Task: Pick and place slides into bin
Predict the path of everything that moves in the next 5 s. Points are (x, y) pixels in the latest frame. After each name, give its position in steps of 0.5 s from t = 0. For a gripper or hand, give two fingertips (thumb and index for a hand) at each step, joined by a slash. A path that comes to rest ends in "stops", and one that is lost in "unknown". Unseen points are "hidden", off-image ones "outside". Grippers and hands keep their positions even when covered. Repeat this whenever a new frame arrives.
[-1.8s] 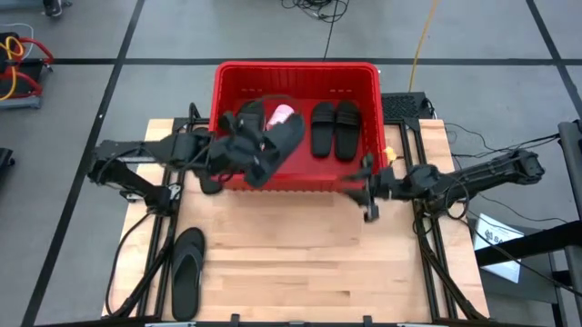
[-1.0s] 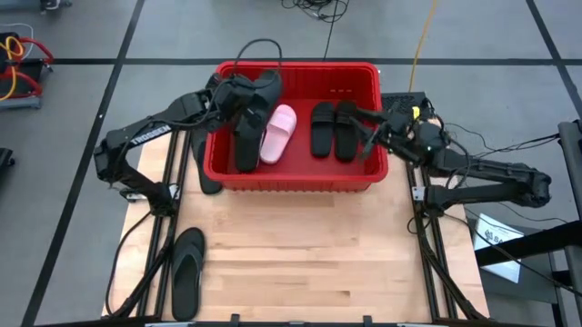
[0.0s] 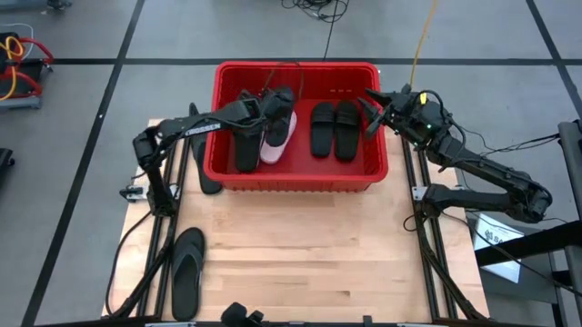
black slide sandal: (279, 116) (280, 126) (278, 128) (275, 130) stops
robot's left gripper: (267, 106)/(267, 106) (270, 117)/(270, 117) (265, 117)/(265, 117) (268, 120)/(268, 121) (267, 120)/(268, 122) (267, 120)/(270, 125) (267, 125)/(271, 131) (263, 116)/(268, 123) (243, 116)/(250, 121) (231, 126)/(238, 131) (230, 125)/(238, 129)
robot's right gripper: (359, 96)/(366, 90) (359, 98)/(365, 91) (359, 98)/(365, 91) (358, 101)/(364, 94) (358, 100)/(364, 94) (358, 100)/(364, 94) (358, 100)/(364, 93) (358, 100)/(364, 94) (355, 104)/(361, 97) stops

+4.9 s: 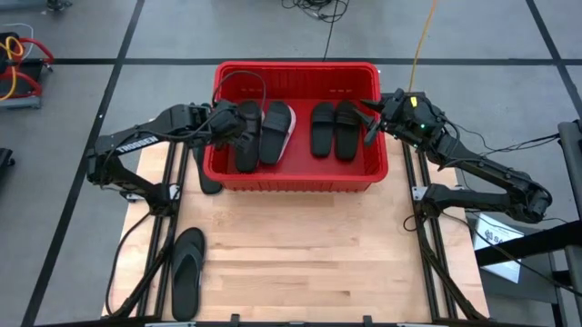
black slide sandal: (275, 133) (275, 133) (275, 133) (275, 133) (275, 133) (275, 131) (277, 129) (277, 127) (276, 130) (278, 150) (285, 193)
robot's left gripper: (230, 125)/(238, 129) (234, 122)/(241, 127) (263, 120)/(266, 128) (266, 121)/(266, 129) (270, 124)/(270, 132) (269, 116)/(270, 124) (272, 117)/(273, 120) (273, 119)/(273, 119) (271, 104)/(271, 104) (274, 139)/(274, 139) (279, 191)/(279, 191)

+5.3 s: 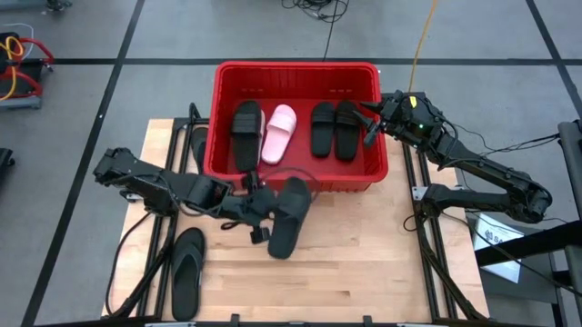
black slide sandal: (289, 218) (280, 247) (286, 252) (286, 253) (283, 250) stops
hand on the right: outside outside outside outside outside outside outside (392, 323)/(392, 308) (390, 318)/(388, 299) (382, 312)/(378, 291) (380, 312)/(374, 289)
robot's left gripper: (278, 208)/(278, 208) (279, 232)/(279, 232) (282, 236)/(282, 236) (282, 234)/(282, 238) (279, 232)/(280, 239) (277, 203)/(279, 210) (260, 152)/(264, 158) (247, 126)/(252, 132) stops
robot's right gripper: (353, 110)/(359, 102) (351, 114)/(356, 106) (351, 115)/(356, 107) (351, 118)/(355, 110) (351, 117)/(355, 110) (350, 111)/(355, 103) (336, 113)/(339, 105) (336, 104)/(340, 96) (342, 115)/(344, 108) (340, 121)/(340, 113) (334, 123)/(333, 116)

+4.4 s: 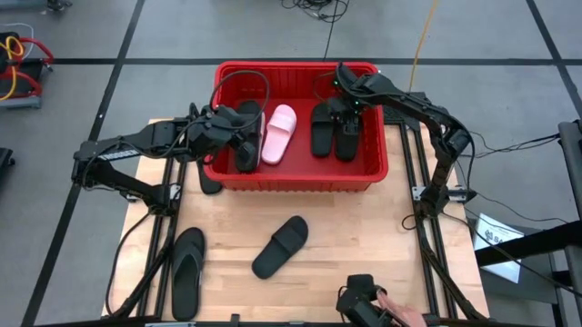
black slide sandal: (346, 131) (346, 131) (346, 131) (346, 130) (346, 126) (349, 114) (324, 117) (293, 125) (283, 134) stops
hand on the right: (383, 312)/(378, 292) (380, 312)/(375, 289) (378, 311)/(371, 287) (378, 310)/(371, 285) (379, 311)/(373, 288) (390, 318)/(388, 296) (362, 322)/(361, 304) (324, 325)/(322, 312) (305, 324)/(300, 312) stops
robot's right gripper: (340, 120)/(340, 113) (334, 123)/(333, 115) (337, 126)/(335, 119) (336, 124)/(336, 117) (338, 117)/(338, 116) (345, 100)/(345, 100) (325, 94)/(325, 94) (288, 106)/(288, 106) (277, 116)/(277, 116) (279, 113)/(279, 113) (276, 117)/(276, 117)

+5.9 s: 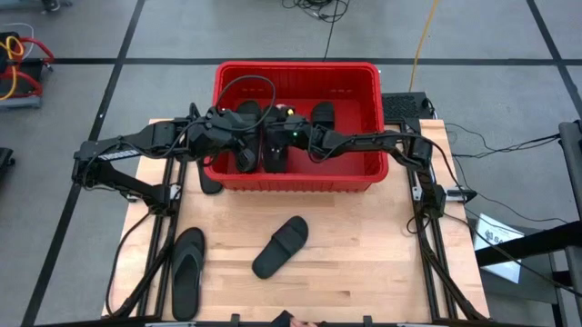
robot's right gripper: (266, 130)/(267, 121) (269, 124)/(272, 114) (275, 119)/(277, 112) (279, 112)/(279, 112) (279, 116)/(280, 114) (275, 124)/(279, 115) (272, 131)/(276, 121) (276, 119)/(282, 111) (275, 128)/(280, 119) (274, 132)/(278, 122) (273, 137)/(277, 127)

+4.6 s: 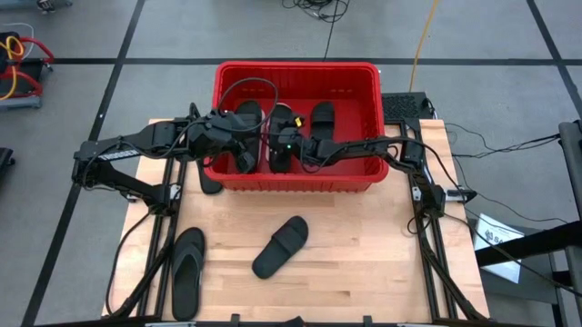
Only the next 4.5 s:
robot's left gripper: (252, 132)/(256, 138) (252, 133)/(257, 140) (252, 133)/(257, 140) (252, 133)/(257, 140) (252, 134)/(256, 141) (249, 154)/(253, 161) (254, 201)/(256, 209) (263, 227)/(263, 235) (273, 236)/(273, 243) (275, 228)/(276, 235)
robot's right gripper: (274, 133)/(278, 124) (273, 139)/(276, 129) (273, 140)/(276, 130) (272, 143)/(274, 132) (279, 128)/(283, 116) (311, 131)/(314, 117) (333, 154)/(334, 140) (343, 165)/(342, 150) (347, 167)/(345, 153) (349, 169)/(347, 155)

